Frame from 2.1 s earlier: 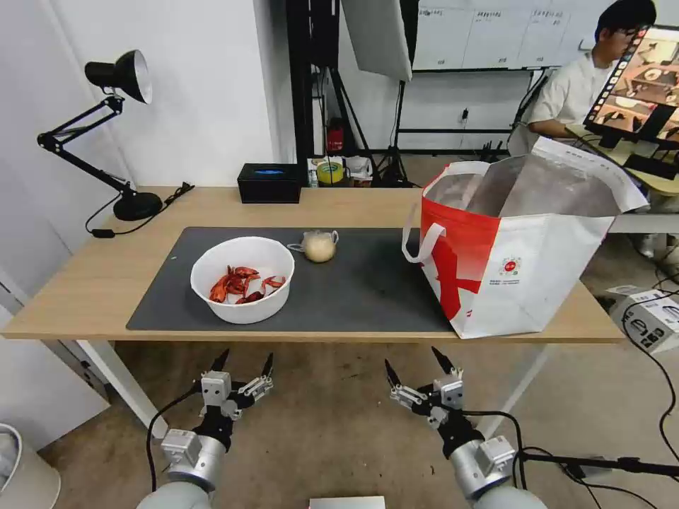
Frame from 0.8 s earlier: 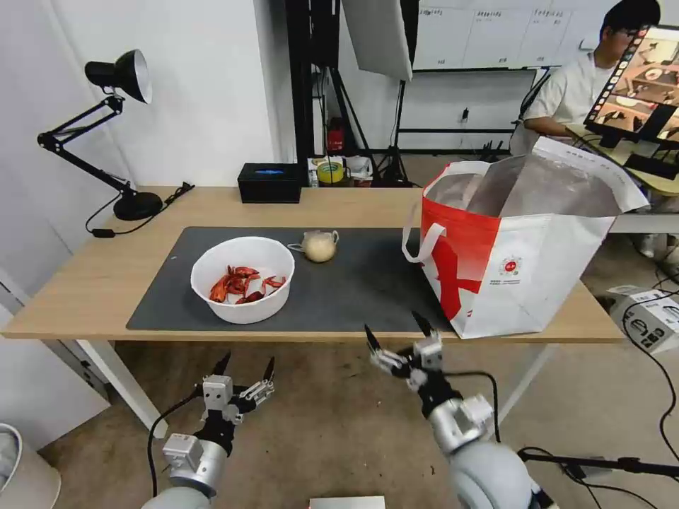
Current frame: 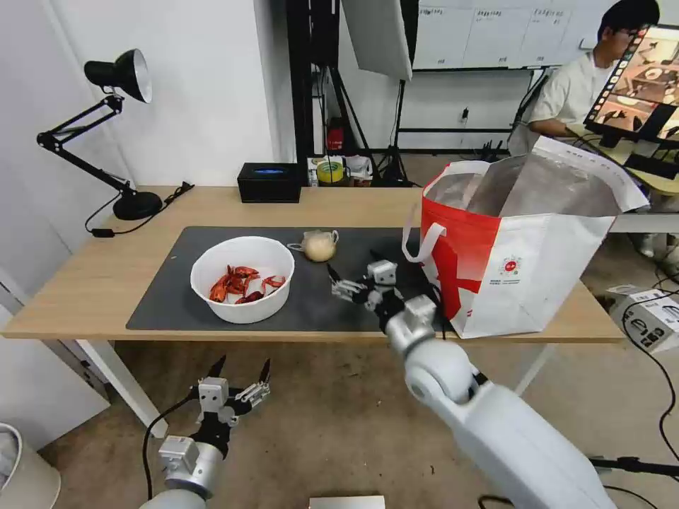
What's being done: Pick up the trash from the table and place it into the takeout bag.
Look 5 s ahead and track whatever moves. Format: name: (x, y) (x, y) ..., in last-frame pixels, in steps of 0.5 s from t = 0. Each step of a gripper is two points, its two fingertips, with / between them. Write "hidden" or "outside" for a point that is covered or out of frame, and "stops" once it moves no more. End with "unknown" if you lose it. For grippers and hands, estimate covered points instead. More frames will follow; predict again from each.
bun in clear plastic wrapper: (318, 246) (318, 246) (318, 246) (318, 246) (318, 246) (318, 246) (319, 241) (319, 235) (334, 218) (369, 181) (462, 132)
robot's right gripper: (369, 251)/(328, 265) (352, 225)/(314, 235) (341, 232)/(306, 241) (338, 233)/(303, 243) (333, 239)/(299, 250) (334, 243)/(301, 253) (334, 243)/(304, 253) (325, 247)/(314, 250) (332, 228)/(329, 229) (367, 189)/(363, 190) (466, 129)/(462, 129)

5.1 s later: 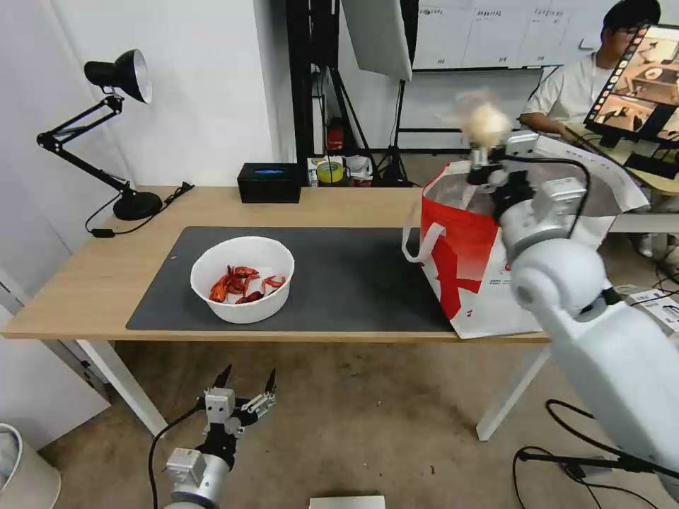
bun in clear plastic wrapper: (484, 122) (521, 142) hidden hidden hidden hidden hidden hidden hidden hidden hidden
robot's left gripper: (229, 368)/(275, 371) (236, 370)/(282, 374) (236, 371)/(282, 375) (233, 363)/(279, 367) (229, 362)/(276, 365) (226, 360)/(272, 363) (225, 359)/(271, 362) (226, 360)/(272, 363) (224, 361)/(270, 364) (219, 357)/(266, 360) (187, 309)/(236, 307)
robot's right gripper: (482, 129)/(478, 130) (527, 149)/(507, 152) (554, 156)/(500, 163) (557, 156)/(496, 165) (511, 166)/(455, 175) (457, 209)/(407, 224) (433, 281)/(387, 297) (439, 327)/(393, 340) (443, 347)/(399, 357) stops

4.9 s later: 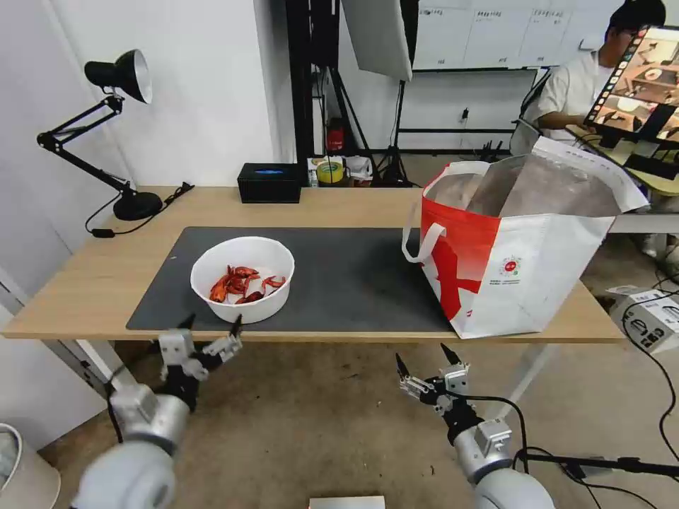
white bowl of crayfish shells: (243, 279) (243, 279) (243, 279) (243, 279) (243, 280) (243, 282) (245, 289) (257, 251) (297, 218) (341, 182) (399, 138)
robot's left gripper: (193, 318)/(242, 317) (185, 283)/(231, 279) (180, 287)/(223, 276) (187, 291)/(228, 279) (188, 292)/(223, 281) (199, 289)/(211, 286) (206, 285)/(206, 285) (214, 238)/(215, 238) (249, 193)/(249, 193) (296, 166)/(297, 166) (352, 118)/(352, 118)

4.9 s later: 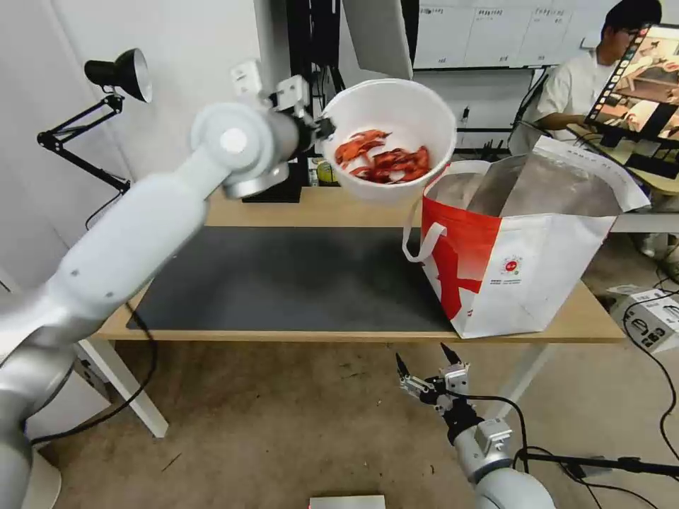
white bowl of crayfish shells: (388, 140) (442, 128) (466, 143) (480, 159) (489, 163) (494, 173) (472, 217) hidden hidden hidden hidden
robot's left gripper: (341, 122)/(342, 122) (386, 114)/(386, 114) (413, 121)/(414, 121) (424, 140)/(424, 140) (435, 143)/(435, 143) (443, 146)/(443, 146) (443, 147)/(461, 152) (404, 145)/(449, 155) (315, 179)/(359, 188) (232, 236)/(276, 239) (191, 276)/(237, 275)

